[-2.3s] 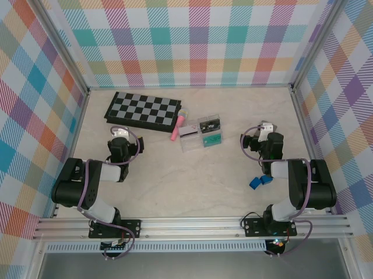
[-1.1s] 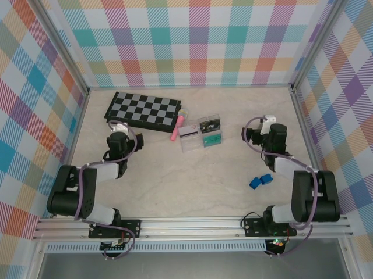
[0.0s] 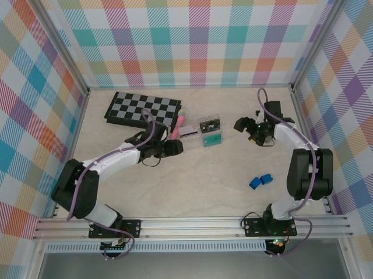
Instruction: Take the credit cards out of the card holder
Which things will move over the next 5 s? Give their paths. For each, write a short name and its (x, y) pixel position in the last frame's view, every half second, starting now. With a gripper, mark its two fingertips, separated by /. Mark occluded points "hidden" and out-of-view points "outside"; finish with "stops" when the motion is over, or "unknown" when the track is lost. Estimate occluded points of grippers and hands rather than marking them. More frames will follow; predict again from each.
grey card holder wallet: (266, 131) (266, 131) (266, 131) (266, 131) (266, 131) (255, 140) (235, 159) (215, 173) (215, 173) (203, 171) (197, 169)
robot's left gripper: (169, 151)/(180, 148) (181, 149)/(187, 147) (182, 154)/(189, 153) (186, 146)/(191, 146) (181, 144)/(190, 143) (171, 141)/(185, 138) (159, 145)/(176, 138) (152, 147)/(169, 138) (170, 154)/(180, 149) (182, 162)/(188, 159) (186, 170)/(191, 166)
robot's right gripper: (235, 129)/(248, 138) (232, 129)/(244, 138) (232, 129)/(244, 139) (239, 125)/(253, 134) (257, 122)/(273, 131) (255, 128)/(268, 133) (228, 155)/(242, 157) (209, 167)/(223, 168) (215, 169)/(225, 171) (202, 168)/(210, 169) (198, 167)/(205, 169)

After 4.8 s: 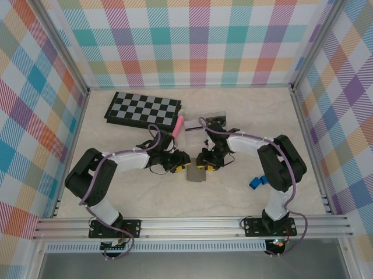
grey card holder wallet: (196, 170) (197, 169) (197, 168) (197, 167) (197, 167) (196, 166) (193, 167) (193, 167) (184, 168) (185, 168) (188, 168)
robot's left gripper: (185, 167)/(190, 163) (189, 170)/(193, 167) (191, 166)/(192, 165) (191, 166)/(191, 165) (190, 165)/(190, 164) (189, 165)/(189, 164) (179, 168)/(190, 160) (160, 161)/(176, 150) (146, 159)/(162, 146) (151, 161)/(166, 150) (173, 166)/(183, 159)
robot's right gripper: (198, 167)/(205, 169) (198, 167)/(205, 169) (199, 164)/(210, 166) (197, 167)/(206, 167) (199, 165)/(207, 165) (206, 165)/(213, 165) (204, 165)/(207, 165) (205, 164)/(205, 164) (188, 157)/(189, 157) (203, 159)/(203, 159) (213, 167)/(213, 167)

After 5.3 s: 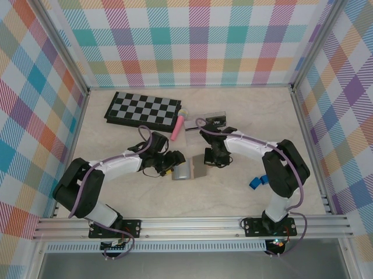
robot's left gripper: (174, 170)/(184, 163) (175, 169)/(183, 164) (176, 169)/(184, 164) (176, 169)/(185, 163) (182, 169)/(190, 164) (189, 167)/(195, 164) (196, 167)/(201, 165) (196, 168)/(197, 168) (195, 169)/(195, 169) (184, 167)/(190, 164) (171, 168)/(181, 163)
robot's right gripper: (213, 164)/(213, 165) (211, 165)/(211, 165) (210, 167)/(211, 167) (209, 167)/(210, 167) (209, 169)/(210, 169) (207, 167)/(209, 167) (210, 158)/(216, 160) (208, 159)/(210, 160) (200, 164)/(200, 164) stops

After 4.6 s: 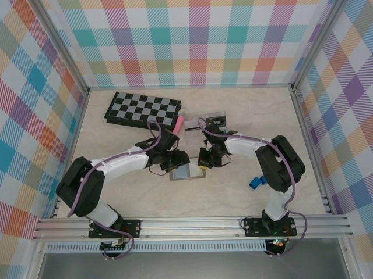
robot's left gripper: (178, 166)/(187, 162) (172, 169)/(181, 165) (175, 169)/(182, 166) (174, 170)/(180, 168) (174, 170)/(179, 168) (176, 170)/(180, 169) (180, 169)/(183, 168) (182, 167)/(186, 166) (187, 164)/(191, 162) (185, 166)/(188, 164) (177, 168)/(183, 166)
robot's right gripper: (201, 166)/(201, 166) (201, 166)/(201, 166) (201, 166)/(201, 166) (200, 167)/(200, 167) (200, 167)/(200, 167) (200, 167)/(200, 167) (200, 167)/(200, 167) (200, 167)/(200, 167) (200, 167)/(201, 167) (200, 158)/(202, 159) (194, 164)/(196, 164)

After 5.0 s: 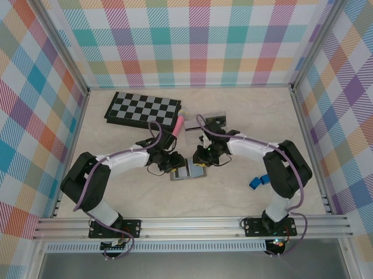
white card with black stripe: (183, 168) (182, 168) (182, 169) (182, 169) (182, 168) (185, 167) (188, 167) (189, 166) (192, 165) (195, 162) (198, 160)
robot's right gripper: (194, 163)/(197, 164) (188, 166)/(191, 166) (187, 166)/(190, 167) (186, 166)/(189, 167) (187, 167)/(187, 167) (192, 164)/(192, 164) (194, 165)/(194, 165) (195, 164)/(198, 165) (191, 166)/(195, 167) (194, 165)/(194, 165) (202, 162)/(202, 162)

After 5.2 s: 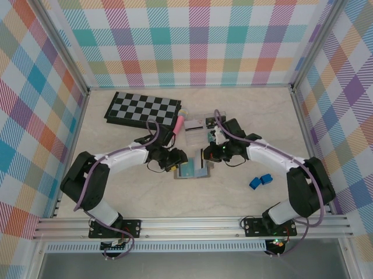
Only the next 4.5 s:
white card with black stripe: (199, 159) (197, 137) (196, 131) (195, 129) (191, 127) (192, 121) (194, 123) stops
robot's left gripper: (178, 166)/(185, 162) (185, 146)/(195, 137) (194, 134)/(197, 130) (192, 131)/(192, 131) (189, 128)/(189, 128) (191, 121)/(191, 121) (194, 121)/(194, 121) (192, 122)/(192, 122) (192, 119)/(192, 123) (191, 114)/(193, 119)
robot's right gripper: (203, 157)/(203, 157) (204, 136)/(204, 136) (201, 129)/(201, 129) (205, 125)/(210, 132) (223, 121)/(236, 129) (227, 123)/(241, 131) stops

